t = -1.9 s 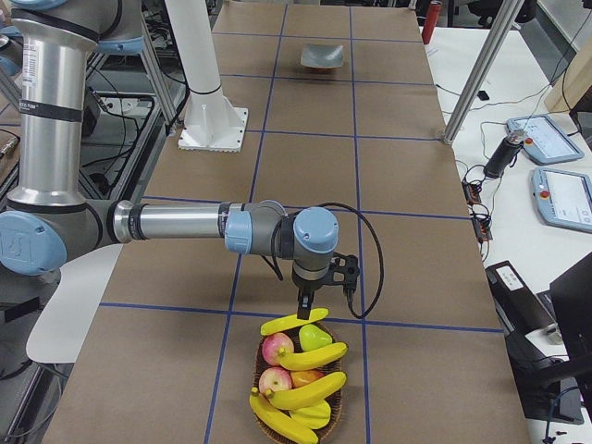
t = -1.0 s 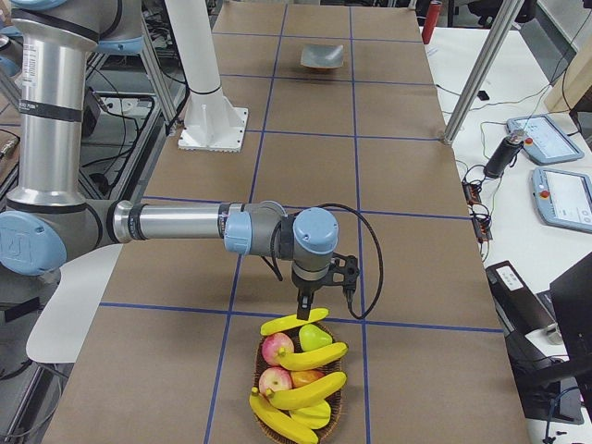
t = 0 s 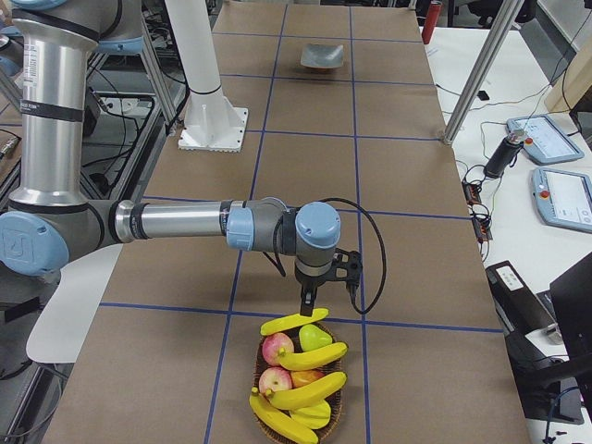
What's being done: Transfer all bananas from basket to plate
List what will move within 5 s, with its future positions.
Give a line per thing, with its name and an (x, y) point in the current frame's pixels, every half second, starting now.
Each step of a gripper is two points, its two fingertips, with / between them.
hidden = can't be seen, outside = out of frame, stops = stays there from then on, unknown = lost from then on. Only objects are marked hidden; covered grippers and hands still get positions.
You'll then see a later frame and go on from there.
robot's right gripper: (311, 277)/(307, 309) (309, 279)/(305, 311) (307, 287)/(307, 320) (317, 318)/(319, 355) (331, 343)/(336, 381) (329, 350)/(334, 388) (331, 351)/(337, 387) (335, 358)/(343, 394) (330, 362)/(339, 397) (326, 369)/(334, 403) (325, 374)/(333, 407)

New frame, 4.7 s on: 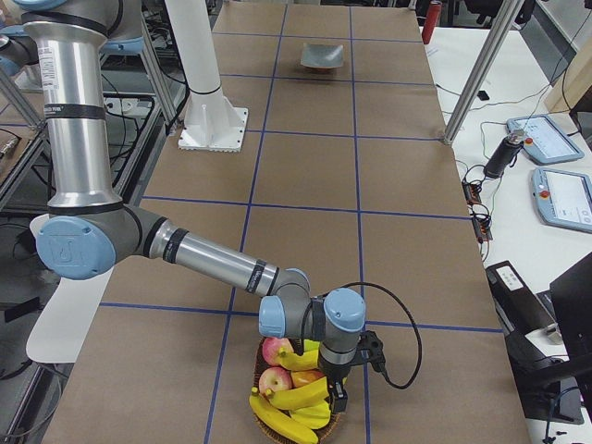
curved yellow banana: (306, 394) (306, 394) (307, 393) (311, 390) (315, 388) (343, 350) (365, 300) (370, 220) (362, 164) (343, 126) (328, 97)
robot's left gripper: outside/(345, 5) outside/(347, 5) outside/(347, 4) outside/(347, 4) outside/(347, 5) outside/(347, 5) outside/(347, 5) (360, 0)/(355, 8) (369, 19)/(366, 26) (364, 46)/(363, 50) (356, 56)/(359, 54)
robot's right gripper: (325, 372)/(333, 406) (326, 374)/(333, 406) (328, 378)/(333, 398) (334, 373)/(339, 388) (338, 371)/(343, 385) (366, 344)/(373, 359) (396, 288)/(400, 302) (400, 210)/(400, 222) (383, 151)/(380, 161) (365, 121)/(361, 131) (344, 95)/(339, 104)

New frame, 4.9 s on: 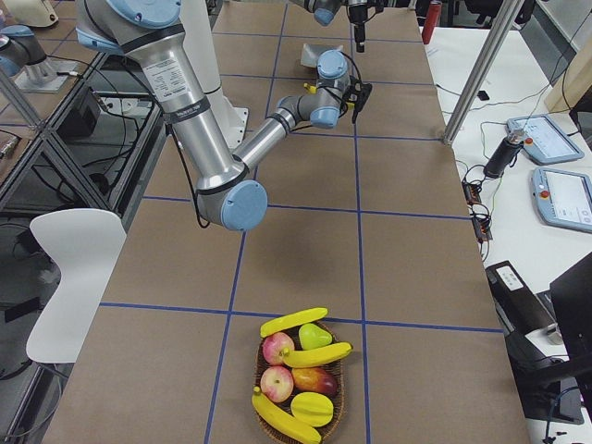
curved yellow banana: (328, 98) (326, 94) (323, 90) (322, 89) (321, 88) (321, 88) (320, 88) (319, 87) (321, 80) (323, 70) (326, 58)
robot's left gripper: (359, 54)/(361, 54) (342, 64)/(347, 59) (328, 75)/(331, 69) (318, 85)/(320, 79) (313, 91)/(315, 85) (312, 94)/(313, 89) (312, 95)/(313, 93) (312, 96)/(312, 93) (313, 93)/(314, 92) (317, 75)/(319, 75) (318, 59)/(321, 59)
robot's right gripper: (348, 100)/(343, 109) (341, 92)/(336, 101) (340, 92)/(336, 101) (340, 91)/(335, 101) (339, 91)/(334, 101) (338, 91)/(334, 100) (338, 91)/(333, 101) (339, 84)/(330, 103) (343, 83)/(333, 106) (354, 99)/(342, 122) (360, 109)/(348, 132)

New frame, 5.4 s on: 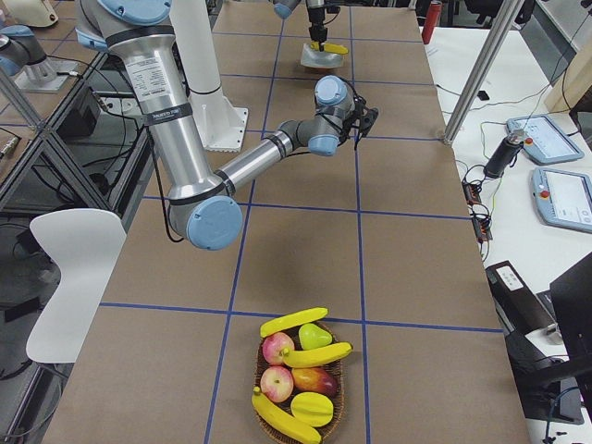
robot's left gripper: (318, 53)/(322, 54) (318, 52)/(322, 54) (316, 48)/(321, 50) (322, 42)/(328, 43) (335, 33)/(341, 36) stops
robot's right gripper: (361, 114)/(348, 136) (361, 116)/(349, 138) (363, 116)/(351, 139) (369, 142)/(359, 166) (370, 207)/(363, 234) (359, 242)/(355, 271) (346, 275)/(349, 305) (328, 278)/(334, 308) (321, 278)/(328, 307) (320, 285)/(328, 314) (315, 294)/(324, 322)

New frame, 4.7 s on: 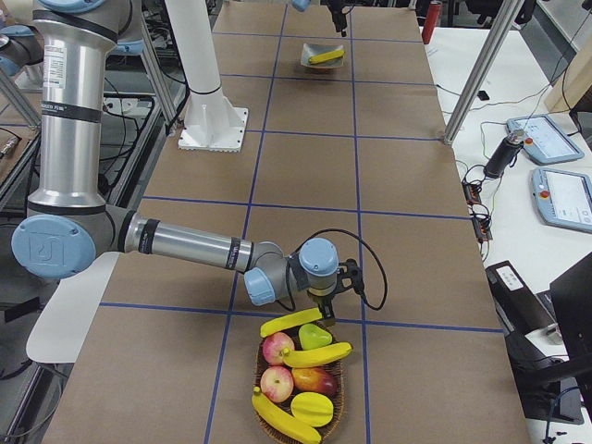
straight yellow banana: (293, 321) (293, 321) (293, 321) (293, 321) (294, 321) (295, 321) (298, 304) (305, 271) (321, 217) (332, 167) (331, 130)
robot's left gripper: (338, 35)/(344, 39) (339, 35)/(344, 40) (339, 36)/(344, 40) (339, 36)/(344, 40) (338, 37)/(343, 41) (338, 37)/(343, 41) (338, 37)/(343, 41) (339, 37)/(344, 42) (343, 46)/(348, 49) (345, 59)/(352, 59) (338, 64)/(348, 61)
robot's right gripper: (319, 290)/(327, 318) (314, 295)/(323, 323) (314, 298)/(321, 323) (313, 301)/(320, 323) (314, 305)/(319, 324) (316, 310)/(320, 322) (320, 299)/(323, 310) (330, 264)/(332, 275) (346, 217)/(347, 227) (356, 163)/(354, 172) (349, 129)/(346, 138)

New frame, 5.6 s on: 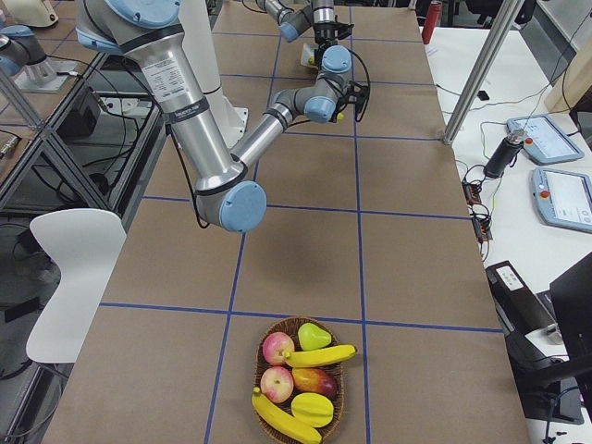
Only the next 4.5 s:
straight yellow banana: (319, 111) (316, 107) (313, 104) (312, 101) (312, 99) (312, 99) (312, 99) (312, 99) (315, 93) (326, 72)
robot's left gripper: (323, 78)/(332, 73) (307, 92)/(316, 88) (302, 97)/(310, 93) (298, 101)/(306, 98) (297, 104)/(303, 101) (296, 106)/(301, 104) (297, 108)/(300, 107) (297, 108)/(299, 107) (299, 104)/(301, 104) (317, 84)/(320, 83)
robot's right gripper: (337, 113)/(334, 121) (332, 108)/(329, 116) (331, 106)/(328, 114) (330, 103)/(327, 111) (329, 102)/(326, 110) (329, 101)/(326, 110) (329, 101)/(326, 109) (330, 91)/(325, 110) (332, 90)/(325, 112) (335, 95)/(328, 117)

